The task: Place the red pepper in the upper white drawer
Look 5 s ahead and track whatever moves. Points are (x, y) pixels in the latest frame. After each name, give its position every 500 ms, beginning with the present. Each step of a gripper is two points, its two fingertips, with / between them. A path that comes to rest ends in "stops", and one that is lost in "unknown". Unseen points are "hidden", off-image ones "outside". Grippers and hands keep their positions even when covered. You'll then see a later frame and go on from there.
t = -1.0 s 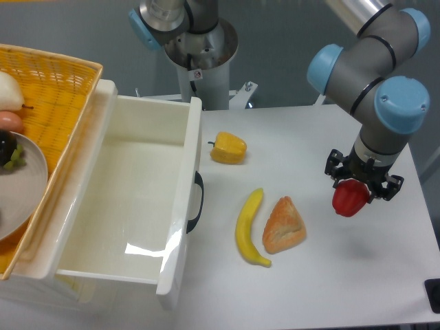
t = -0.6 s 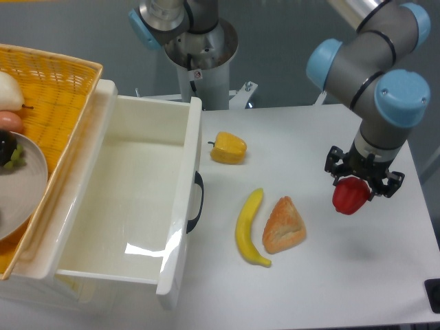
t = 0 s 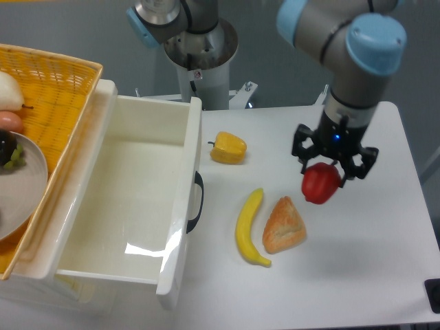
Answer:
red bell pepper: (320, 183) (284, 170) (231, 166) (199, 168) (167, 171) (140, 174) (135, 182) (134, 188) (132, 193) (130, 197) (129, 200)
gripper: (326, 184)/(314, 180) (292, 171)/(279, 167) (242, 167)/(229, 162) (197, 177)/(187, 170) (169, 177)/(160, 169) (150, 183)/(143, 174) (143, 191)/(137, 182) (143, 198)/(137, 188) (141, 203)/(135, 193) (139, 207)/(132, 196) (140, 216)/(127, 191)

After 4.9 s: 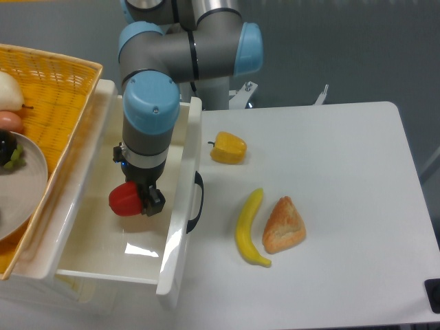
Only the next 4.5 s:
red bell pepper: (128, 199) (136, 208) (144, 216) (150, 223) stops
gripper: (140, 214)/(127, 191) (139, 220)/(124, 190) (144, 217)/(126, 184) (152, 206)/(128, 171) (169, 199)/(140, 165) (258, 185)/(216, 159) (327, 188)/(284, 170) (348, 204)/(309, 188) (348, 214)/(312, 198) (348, 217)/(315, 198)

